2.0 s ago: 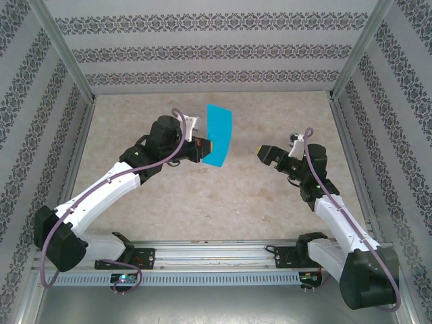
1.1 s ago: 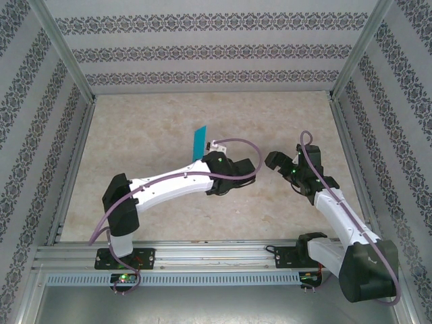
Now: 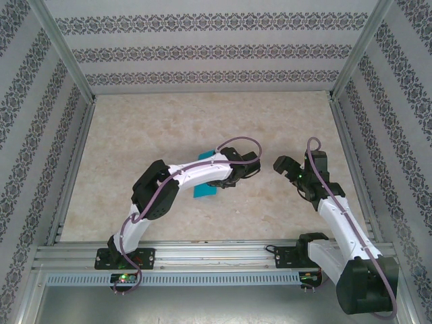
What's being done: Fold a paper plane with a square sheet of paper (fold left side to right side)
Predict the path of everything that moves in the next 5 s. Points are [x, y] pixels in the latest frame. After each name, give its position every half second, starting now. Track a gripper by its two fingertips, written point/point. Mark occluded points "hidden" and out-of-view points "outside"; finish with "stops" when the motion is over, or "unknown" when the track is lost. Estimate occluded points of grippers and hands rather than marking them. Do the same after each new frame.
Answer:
robot's left gripper: [210, 179]/[216, 180] [214, 170]/[226, 171] [188, 164]/[199, 162] [183, 161]/[193, 158] [183, 162]/[193, 159] [186, 167]/[194, 165] [194, 184]/[200, 182] [196, 186]/[202, 183] [200, 185]/[205, 182] [199, 183]/[205, 180] [198, 181]/[204, 178]
robot's right gripper: [279, 163]/[297, 177] [276, 165]/[294, 176] [257, 174]/[267, 182] [221, 179]/[221, 179] [212, 176]/[212, 176] [215, 178]/[215, 178] stops

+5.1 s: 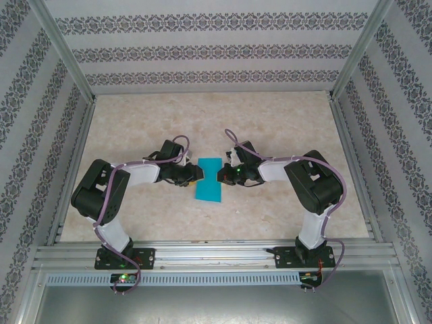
robot's left gripper: [199, 180]/[204, 178] [201, 181]/[201, 181] [201, 179]/[201, 179] [203, 179]/[203, 179] [203, 180]/[203, 180] [203, 180]/[203, 180] [196, 180]/[201, 176] [204, 167]/[205, 166] [211, 173]/[211, 173] [210, 176]/[210, 176] [210, 176]/[210, 176]
robot's right gripper: [218, 180]/[218, 180] [219, 179]/[221, 180] [223, 178]/[232, 176] [211, 211]/[221, 195] [204, 202]/[212, 189] [207, 196]/[209, 194] [213, 195]/[213, 195] [212, 195]/[212, 195] [211, 198]/[211, 198] [215, 196]/[215, 196] [220, 193]/[220, 193]

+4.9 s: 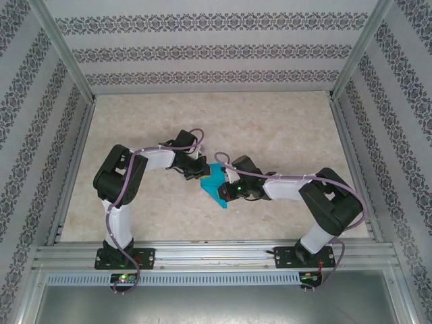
robot's left gripper: [210, 176]/[210, 176] [210, 176]/[210, 176] [210, 176]/[210, 176] [210, 176]/[210, 176] [210, 176]/[210, 176] [209, 172]/[211, 171] [206, 168]/[207, 167] [212, 182]/[212, 182] [211, 185]/[212, 185] [209, 188]/[209, 188] [208, 189]/[208, 189]

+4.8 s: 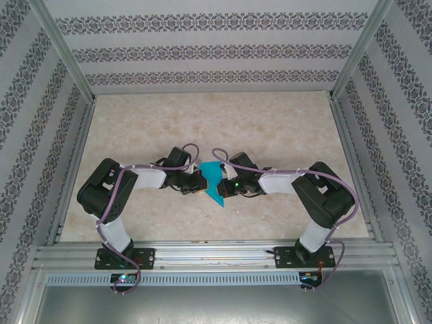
robot's left gripper: [208, 188]/[208, 188] [207, 189]/[207, 189] [207, 189]/[207, 189] [207, 189]/[207, 189] [207, 189]/[207, 189] [207, 189]/[207, 189] [207, 187]/[207, 187] [212, 192]/[212, 192] stops
robot's right gripper: [219, 192]/[219, 192] [218, 191]/[219, 191] [223, 186]/[229, 186] [221, 199]/[221, 199] [221, 202]/[221, 202] stops

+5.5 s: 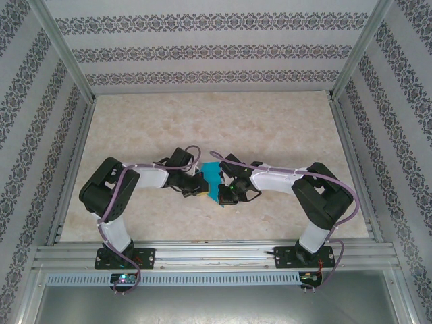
robot's left gripper: [208, 192]/[208, 192] [200, 185]/[200, 185] [192, 176]/[192, 176] [209, 191]/[209, 191] stops
robot's right gripper: [223, 204]/[223, 204] [222, 202]/[222, 202] [222, 202]/[222, 202] [222, 202]/[222, 202] [222, 202]/[222, 202] [218, 196]/[218, 196] [215, 197]/[215, 197] [213, 197]/[213, 197] [216, 199]/[216, 199] [219, 201]/[219, 201] [221, 204]/[221, 204]

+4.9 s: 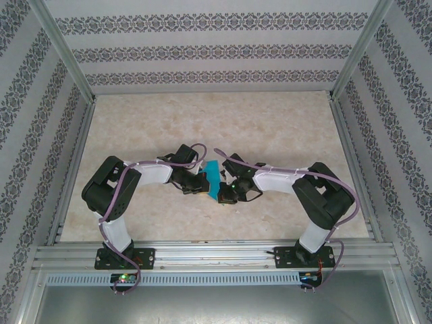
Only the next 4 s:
robot's left gripper: [208, 192]/[208, 192] [208, 192]/[209, 192] [210, 188]/[211, 188] [196, 169]/[202, 167] [191, 174]/[199, 171] [197, 173]/[204, 170] [196, 172]/[203, 169] [201, 171]/[206, 168] [205, 170]/[209, 168]
robot's right gripper: [221, 203]/[221, 203] [225, 206]/[225, 206] [229, 189]/[235, 190] [221, 180]/[229, 180] [218, 179]/[219, 179] [219, 179]/[219, 179] [221, 179]/[221, 179] [220, 178]/[225, 177] [215, 187]/[222, 183]

